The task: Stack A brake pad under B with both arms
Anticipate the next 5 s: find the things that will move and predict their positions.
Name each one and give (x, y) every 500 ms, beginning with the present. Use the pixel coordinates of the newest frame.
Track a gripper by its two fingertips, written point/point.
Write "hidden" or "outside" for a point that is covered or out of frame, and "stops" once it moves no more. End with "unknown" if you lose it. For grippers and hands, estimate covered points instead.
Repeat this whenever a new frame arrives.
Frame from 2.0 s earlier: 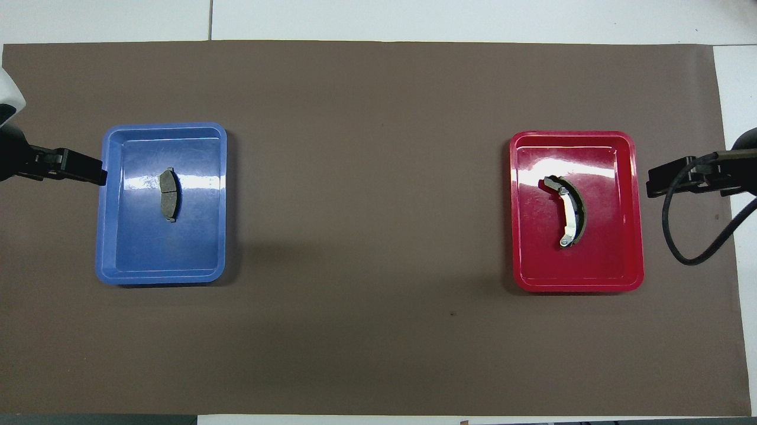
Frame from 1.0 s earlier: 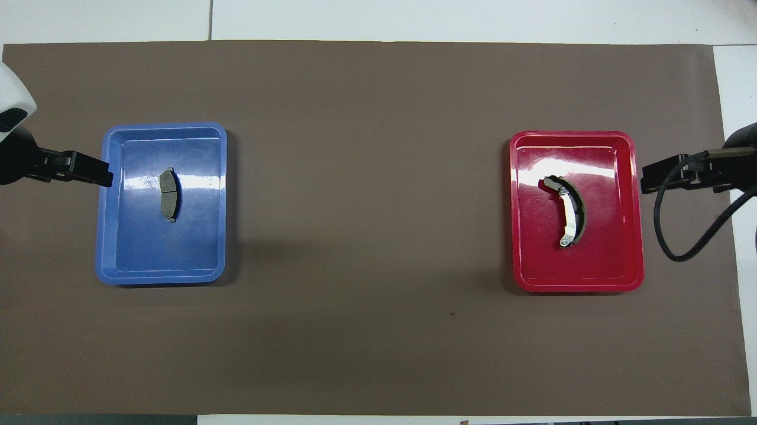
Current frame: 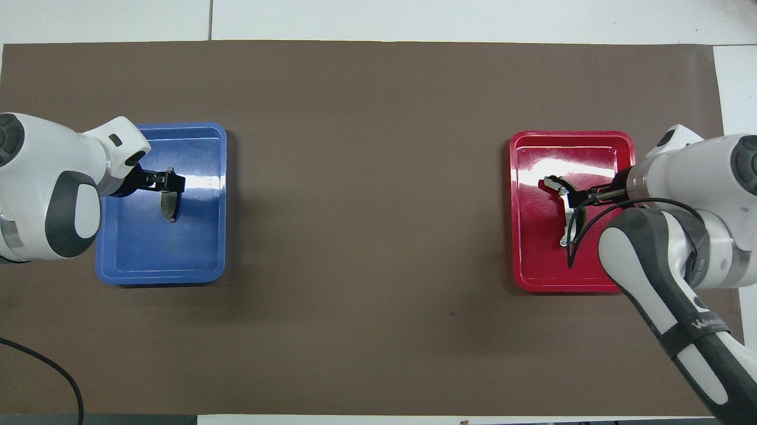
small grey brake pad: (169, 195) (169, 195) (169, 195) (169, 195) (169, 194) (174, 174) (258, 184) (341, 207) (360, 212) stops
curved brake shoe with silver rib: (567, 210) (567, 210) (566, 210) (564, 214) (575, 199) (581, 196) (584, 192) (583, 192) (583, 192) (576, 191) (482, 193)
robot's left gripper: (175, 183)/(132, 181) (188, 186)/(148, 184) (185, 188)/(150, 186) (185, 190)/(155, 188) (175, 188)/(158, 187) (179, 168)/(161, 166) (266, 176)/(247, 174) (347, 198)/(329, 198) (371, 203)/(353, 205) (362, 190)/(321, 197) (220, 167)/(172, 165)
robot's right gripper: (623, 191)/(577, 199) (596, 201)/(556, 210) (590, 206)/(556, 214) (581, 210)/(562, 215) (589, 198)/(569, 200) (595, 198)/(575, 200) (600, 193)/(579, 195) (598, 193)/(577, 195) (598, 193)/(577, 195) (592, 192)/(572, 194) (502, 194)/(481, 196)

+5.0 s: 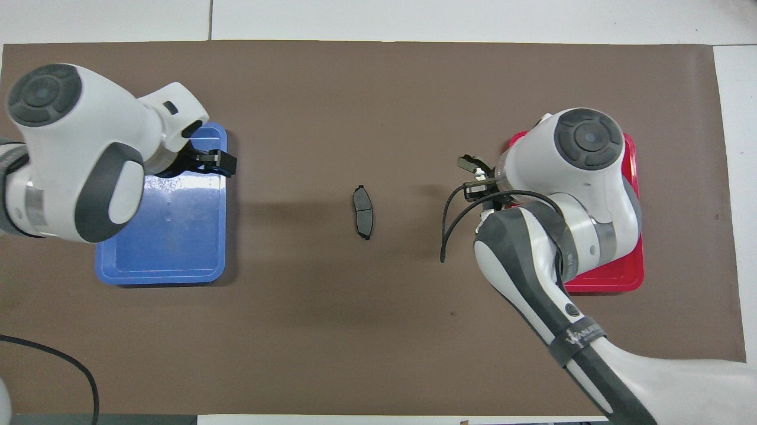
curved brake shoe with silver rib: (484, 192) (393, 201) (372, 203) (367, 208) hidden hidden hidden (365, 211) stops
robot's left gripper: (223, 167)/(175, 166) (121, 174)/(67, 168) (102, 192)/(44, 186) (95, 193)/(38, 189) (91, 193)/(32, 188) (86, 193)/(26, 189) stops
robot's right gripper: (504, 193)/(483, 196) (413, 203)/(392, 204) (389, 203)/(370, 203) (385, 208)/(366, 209) (385, 210)/(366, 211) (384, 210)/(365, 211) (393, 210)/(355, 212) (474, 164)/(426, 157) (633, 145)/(574, 137) (733, 186)/(658, 176) (746, 193)/(671, 184)

